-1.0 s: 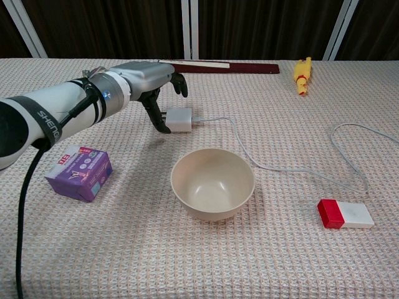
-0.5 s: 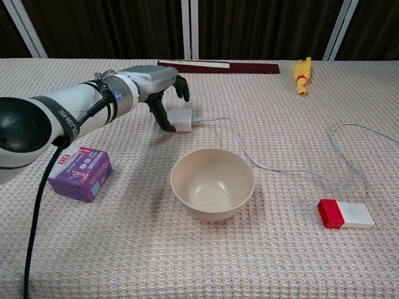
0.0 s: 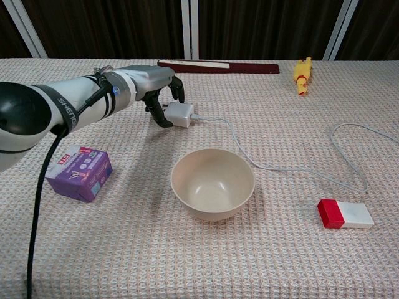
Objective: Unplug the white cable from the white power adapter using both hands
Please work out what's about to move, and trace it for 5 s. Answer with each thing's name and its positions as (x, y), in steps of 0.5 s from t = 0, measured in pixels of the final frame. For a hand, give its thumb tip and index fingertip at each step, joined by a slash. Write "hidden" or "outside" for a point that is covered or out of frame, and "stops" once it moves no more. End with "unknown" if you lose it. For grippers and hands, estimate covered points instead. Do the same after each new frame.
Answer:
white power adapter: (179, 115) (180, 115) (184, 111) (185, 88) (188, 69) (198, 65) (201, 66) (202, 69) (191, 71) (157, 89) (143, 103)
white cable: (310, 171) (310, 171) (309, 170) (306, 164) (306, 158) (309, 157) (310, 158) (308, 164) (308, 167) (311, 172) (315, 177)
left robot hand: (171, 125)/(182, 102) (174, 123)/(183, 103) (181, 120)/(185, 101) (182, 98)/(185, 77) (186, 79)/(186, 57) (197, 75)/(195, 54) (199, 76)/(197, 54) (201, 79)/(199, 56) (189, 81)/(188, 59) (148, 92)/(149, 68) (98, 71)/(108, 36)
right robot hand: outside outside outside (346, 55)/(343, 37) (237, 57)/(236, 41) (224, 75)/(227, 60) (220, 74)/(224, 62) (221, 74)/(224, 64) (226, 74)/(231, 66) (252, 75)/(257, 66) (290, 55)/(292, 40)

